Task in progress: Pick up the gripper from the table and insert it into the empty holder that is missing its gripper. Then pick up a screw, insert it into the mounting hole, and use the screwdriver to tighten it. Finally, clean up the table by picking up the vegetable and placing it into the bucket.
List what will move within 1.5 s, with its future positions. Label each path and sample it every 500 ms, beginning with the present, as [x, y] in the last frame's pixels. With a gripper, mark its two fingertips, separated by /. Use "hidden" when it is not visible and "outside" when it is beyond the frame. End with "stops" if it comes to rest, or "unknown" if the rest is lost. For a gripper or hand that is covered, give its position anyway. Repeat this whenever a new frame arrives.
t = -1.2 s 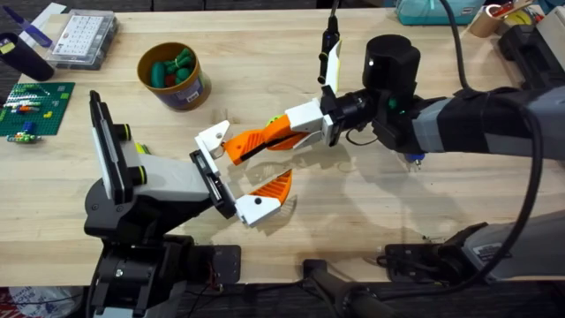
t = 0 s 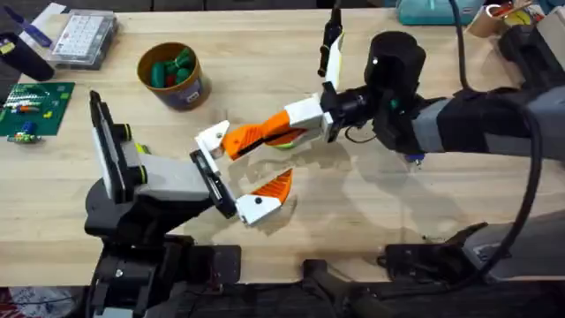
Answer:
right gripper: [259, 132]/[264, 143] [252, 135]/[258, 146] [247, 137]/[253, 147] [246, 137]/[252, 147]

